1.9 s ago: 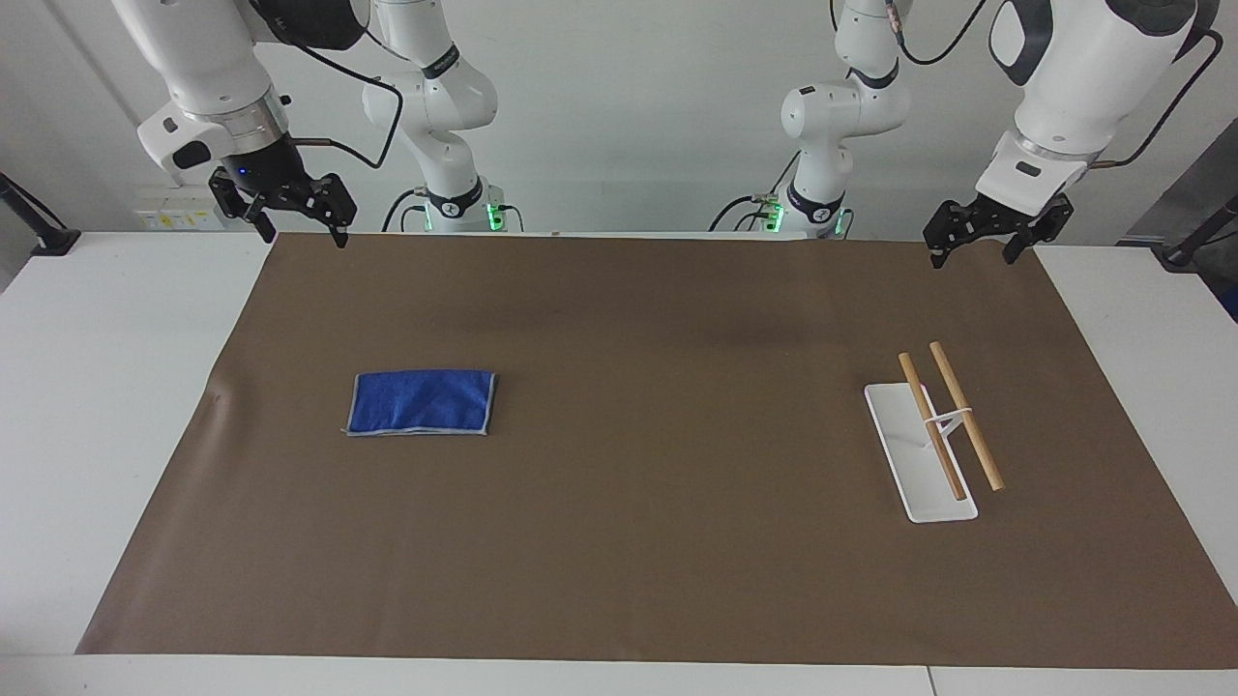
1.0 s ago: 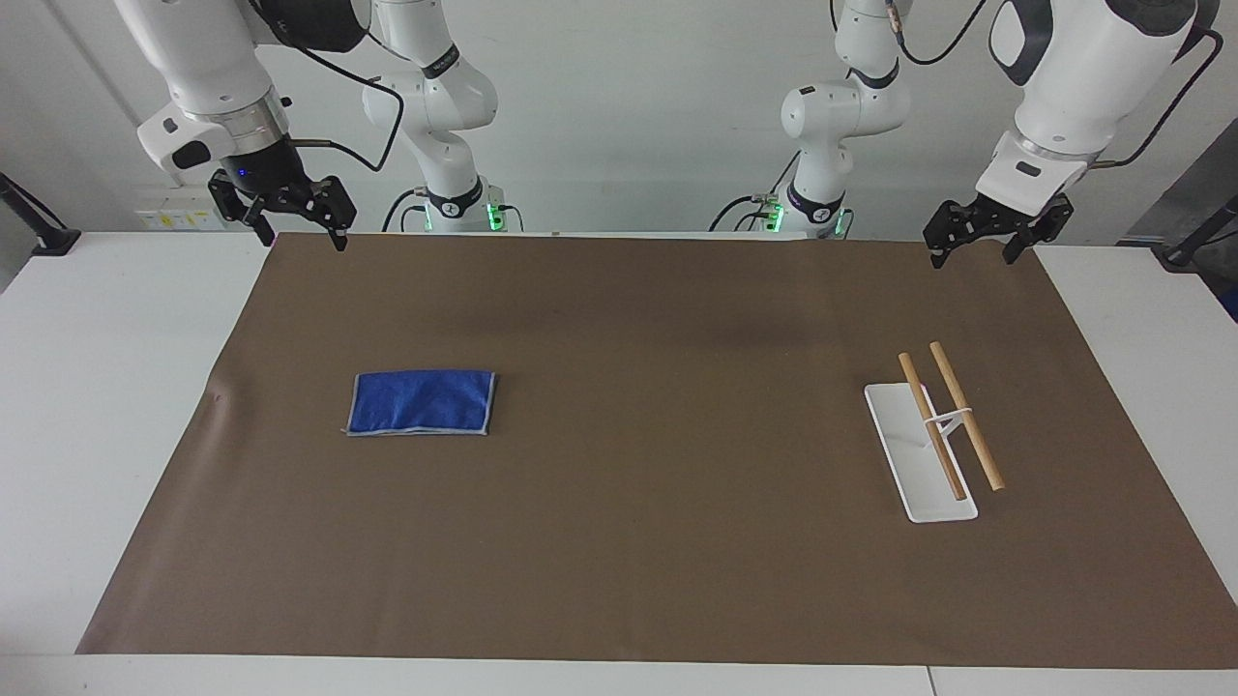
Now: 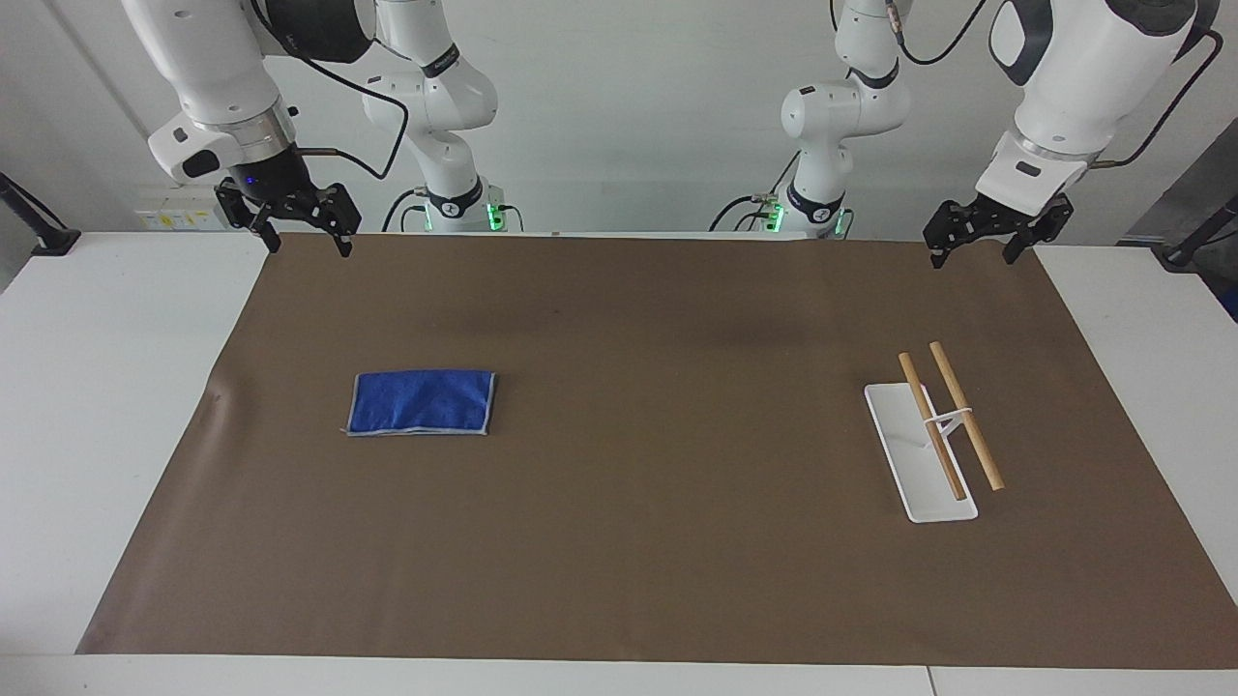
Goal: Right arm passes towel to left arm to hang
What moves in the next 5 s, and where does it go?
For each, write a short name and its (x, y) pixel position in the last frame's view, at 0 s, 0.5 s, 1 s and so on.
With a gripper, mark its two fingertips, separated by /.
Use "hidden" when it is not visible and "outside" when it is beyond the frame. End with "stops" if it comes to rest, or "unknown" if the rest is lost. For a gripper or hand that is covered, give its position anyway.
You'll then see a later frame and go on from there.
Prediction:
blue towel: (422, 402) (422, 402) (422, 402) (422, 402) (422, 402) (422, 402) (422, 406) (431, 421) (461, 420) (557, 398) (645, 374)
robot's left gripper: (941, 263)/(1008, 258) (941, 263)/(1008, 258) (941, 263)/(1008, 258) (941, 263)/(1008, 258) (941, 263)/(1008, 258) (940, 263)/(1007, 258) (933, 262)/(1001, 258) (921, 272)/(988, 270) (901, 310)/(947, 298) (857, 336)/(874, 317) (805, 350)/(800, 329)
robot's right gripper: (277, 246)/(343, 251) (295, 292)/(359, 295) (339, 364)/(398, 364) (362, 402)/(416, 399) (372, 410)/(424, 406) (376, 411)/(425, 407) (399, 413)/(407, 413) (402, 412)/(405, 412) (491, 400)/(493, 400) (571, 387)/(572, 388) (638, 370)/(638, 370)

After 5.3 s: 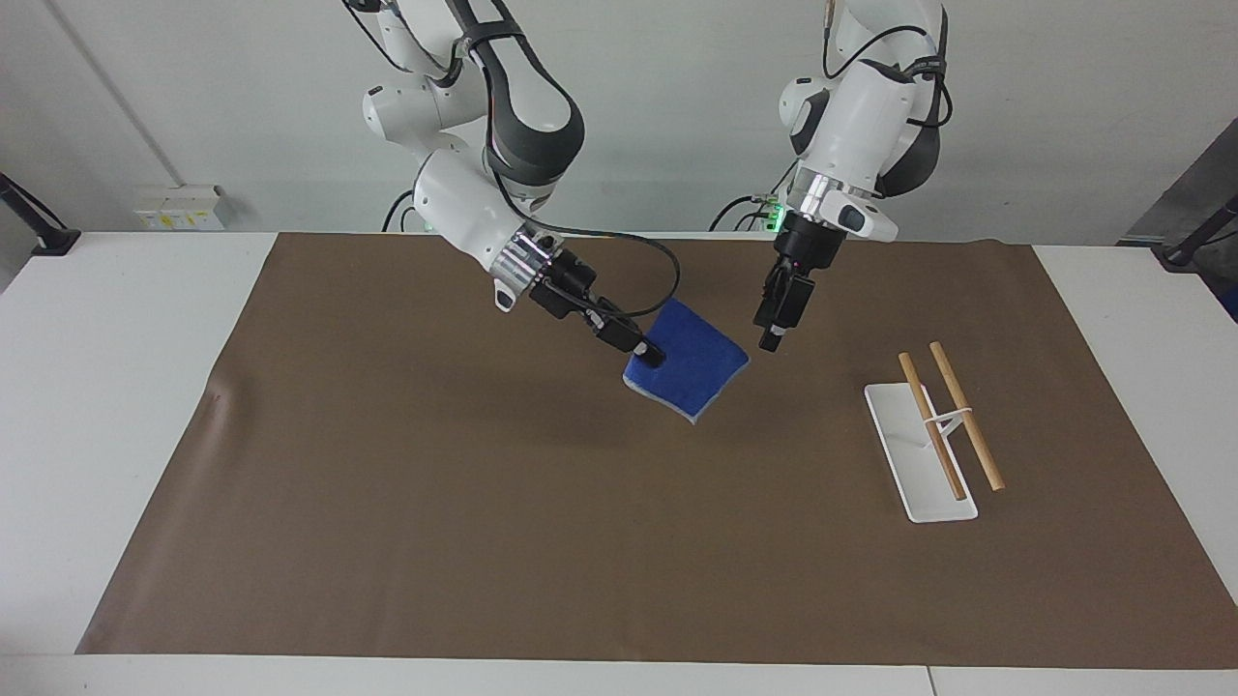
blue towel: (687, 360) (696, 352) (694, 352) (695, 353) (716, 363) (806, 399) (896, 422) (935, 444) (961, 452) (972, 443) (984, 425)
robot's left gripper: (767, 348)/(760, 327) (730, 355)/(720, 334) (751, 366)/(738, 346) (746, 368)/(742, 362) (749, 369)/(749, 368) (835, 395)/(835, 394) (939, 416)/(938, 416) (982, 433)/(982, 432) (1027, 430)/(1027, 429) (1052, 413)/(1052, 413) (1069, 393)/(1069, 392)
robot's right gripper: (659, 361)/(659, 361) (672, 353)/(672, 354) (672, 354)/(672, 355) (672, 354)/(672, 355) (672, 354)/(672, 355) (629, 376)/(646, 377) (494, 414)/(544, 412) (394, 376)/(455, 379) (335, 308)/(398, 316) (265, 259)/(330, 269) (276, 255)/(340, 265)

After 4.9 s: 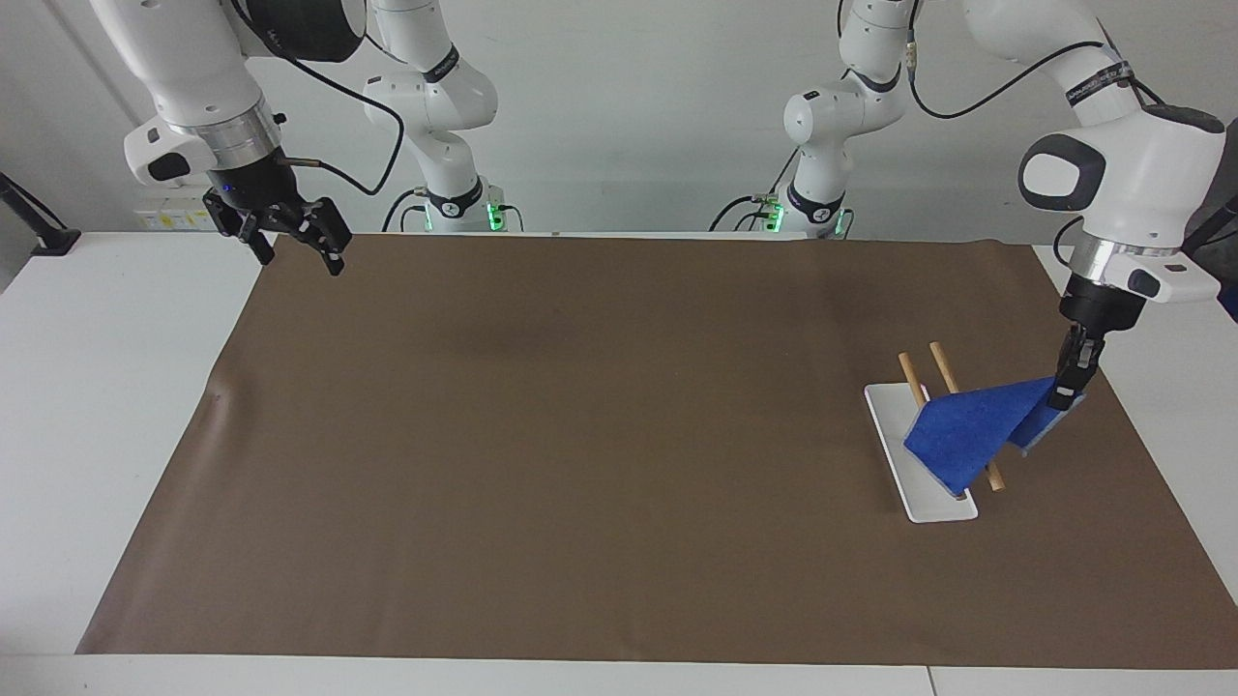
blue towel: (981, 431) (992, 408) (986, 418) (975, 427) (968, 425) (963, 422) (965, 421) (945, 423) stops
robot's left gripper: (1065, 401)/(1065, 400) (1076, 381)/(1076, 380) (1070, 408)/(1070, 407) (1059, 434)/(1059, 433) (1041, 438)/(1041, 437) (1044, 443)/(1053, 429) (1051, 444)/(1063, 423) (976, 427)/(992, 411) (953, 362)/(978, 356) (955, 268)/(997, 266) (959, 238)/(1032, 234)

